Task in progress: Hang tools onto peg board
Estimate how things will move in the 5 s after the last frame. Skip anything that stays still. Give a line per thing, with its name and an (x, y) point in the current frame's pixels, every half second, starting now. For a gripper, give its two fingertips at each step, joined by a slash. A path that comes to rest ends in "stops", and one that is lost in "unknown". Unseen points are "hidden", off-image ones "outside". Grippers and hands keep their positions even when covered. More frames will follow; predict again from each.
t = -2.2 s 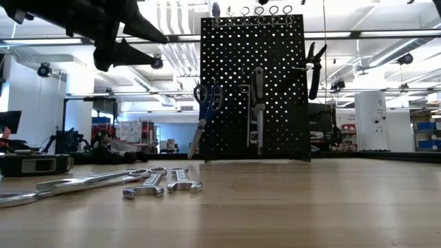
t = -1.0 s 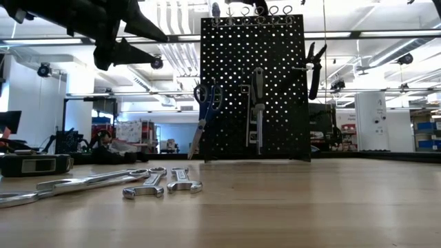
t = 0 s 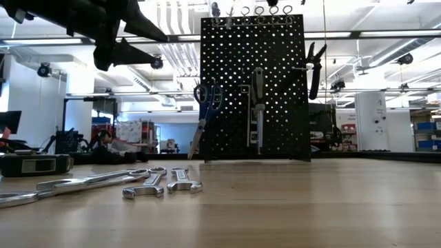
silver combination wrench: (87, 180) (87, 180) (87, 180) (87, 180) (87, 180) (87, 180) (87, 180) (90, 180) (117, 179) (116, 153) (166, 89)
large silver combination wrench: (70, 187) (70, 187) (70, 187) (70, 187) (70, 187) (70, 187) (70, 187) (72, 187) (87, 189) (107, 178) (107, 177)
silver combination wrench: (148, 183) (148, 183) (148, 183) (148, 183) (148, 183) (148, 183) (148, 183) (150, 183) (172, 185) stops
small silver combination wrench: (183, 180) (183, 180) (183, 180) (183, 180) (183, 180) (183, 180) (183, 180) (183, 180) (207, 179) stops
robot's left gripper: (156, 60)/(167, 40) (157, 62)/(168, 43) (157, 62)/(168, 43) (147, 77)/(158, 61) (116, 110)/(125, 96) (87, 151)/(100, 139) (96, 156)/(119, 139) (96, 182)/(129, 181) (139, 200)/(144, 201) (149, 149)/(149, 149) (181, 82)/(181, 81)
robot's right gripper: outside outside/(231, 3) outside/(233, 3) outside outside outside outside outside outside/(308, 3) outside/(310, 1) (314, 4)/(314, 7)

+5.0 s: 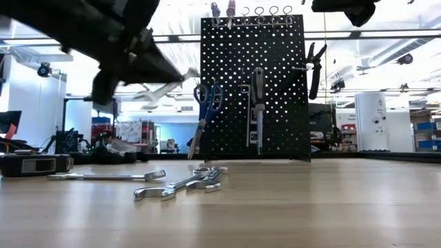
silver combination wrench: (166, 89) (200, 88) (215, 92) (229, 95) (242, 98) (244, 101) (244, 102) (245, 102) (243, 102) (243, 102) hidden
robot's left gripper: (181, 82)/(181, 81) (204, 76)/(204, 76) (240, 74)/(240, 74) (241, 81)/(241, 81) (240, 97)/(242, 94) (230, 97)/(238, 88) (194, 115)/(202, 104) (145, 157)/(143, 153) (87, 172)/(77, 175) (69, 163)/(56, 166) (59, 124)/(41, 122)
robot's right gripper: (314, 4)/(314, 7) (315, 10)/(315, 12) (319, 9)/(319, 11) (320, 9)/(320, 11) (320, 9)/(320, 11) (322, 9)/(322, 11) (323, 10)/(322, 12) (312, 20)/(312, 23) (263, 52)/(264, 55) (179, 106)/(179, 106) (158, 158)/(158, 158)

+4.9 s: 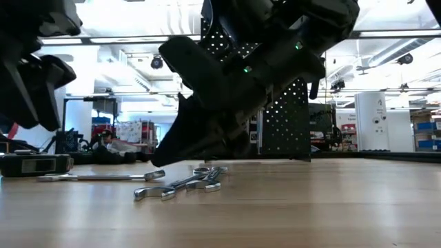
large silver combination wrench: (102, 177) (102, 177) (103, 175) (105, 167) (98, 167) (94, 167) (94, 167) (93, 168) (103, 157) (160, 103) (223, 59)
robot's left gripper: (57, 127)/(38, 124) (59, 123)/(40, 121) (57, 126)/(38, 125) (60, 143)/(43, 146) (75, 142)/(59, 147) (77, 149)/(58, 153) (76, 157)/(57, 161) (79, 177)/(63, 182) (65, 181)/(65, 181) (165, 99)/(165, 99) (231, 74)/(231, 74)
robot's right gripper: (157, 159)/(157, 159) (159, 160)/(159, 160) (158, 160)/(158, 160) (160, 172)/(160, 172) (157, 177)/(157, 177) (157, 178)/(157, 178) (157, 178)/(157, 178) (157, 178)/(157, 178) (160, 176)/(160, 176) (226, 67)/(227, 68) (282, 29)/(285, 36)

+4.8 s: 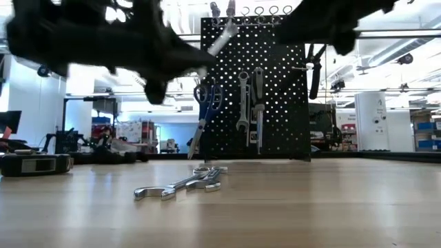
large silver combination wrench: (215, 48) (236, 75) (240, 82) (238, 87) (242, 96) (243, 101) (242, 101) (243, 102) hidden hidden hidden
small silver combination wrench: (208, 179) (208, 179) (208, 179) (208, 179) (208, 179) (208, 179) (208, 179) (208, 179) (208, 179) (212, 179) (228, 177)
robot's left gripper: (214, 62)/(214, 62) (241, 84)/(241, 84) (243, 87)/(243, 87) (241, 94)/(241, 94) (237, 104)/(238, 101) (235, 116)/(237, 112) (197, 135)/(197, 127) (178, 150)/(174, 142) (158, 180)/(149, 176) (179, 143)/(173, 139) (194, 135)/(194, 135)
robot's right gripper: (273, 35)/(277, 41) (286, 45)/(288, 49) (288, 52)/(291, 56) (288, 52)/(291, 56) (289, 52)/(291, 56) (290, 54)/(292, 58) (285, 82)/(286, 87) (243, 121)/(244, 126) (211, 145)/(214, 150) (193, 168)/(197, 169) (206, 150)/(210, 151)

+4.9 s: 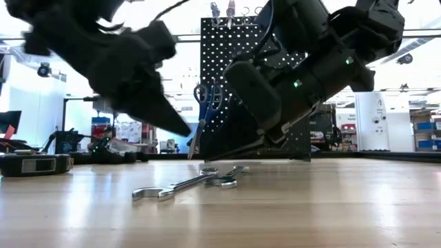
silver combination wrench: (177, 185) (177, 185) (190, 171) (194, 164) (195, 164) (202, 164) (192, 160) (181, 158) (177, 177) (164, 180) (144, 178)
small silver combination wrench: (228, 177) (228, 177) (228, 177) (228, 177) (224, 177) (214, 178) stops
robot's left gripper: (188, 134)/(189, 133) (207, 143)/(208, 142) (208, 169)/(209, 170) (182, 180)/(184, 181) (176, 185)/(180, 186) (176, 185)/(180, 185) (177, 185)/(181, 185) (185, 182)/(190, 181) (184, 186)/(189, 184) (172, 189)/(177, 187) (133, 171)/(137, 172)
robot's right gripper: (205, 156)/(209, 157) (232, 126)/(235, 129) (253, 122)/(256, 125) (256, 122)/(259, 124) (257, 152)/(251, 144) (218, 181)/(209, 156) (201, 168)/(197, 154) (189, 152)/(186, 138) (176, 150)/(172, 139) (192, 166)/(191, 158) (223, 131)/(223, 128)

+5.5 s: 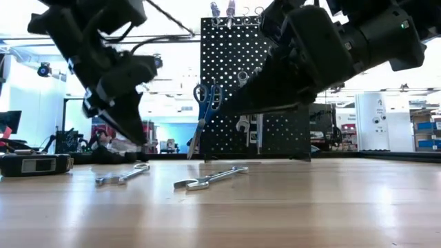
silver combination wrench: (124, 176) (124, 176) (124, 176) (134, 173) (144, 171) (149, 171) stops
robot's left gripper: (139, 145)/(142, 145) (134, 143)/(134, 144) (126, 149)/(119, 152) (157, 141)/(153, 143) (150, 168)/(147, 169) (123, 168)/(122, 168) (119, 159)/(117, 159) (118, 159)/(116, 160) (114, 172)/(112, 172) (123, 144)/(121, 144) (115, 153)/(112, 153)
robot's right gripper: (223, 109)/(224, 111) (225, 71)/(225, 78) (230, 78)/(230, 85) (224, 90)/(225, 96) (226, 95)/(227, 99) (233, 106)/(234, 109) (232, 106)/(232, 113) (229, 106)/(230, 115) (222, 91)/(224, 104) (220, 90)/(223, 106) (222, 96)/(226, 111)

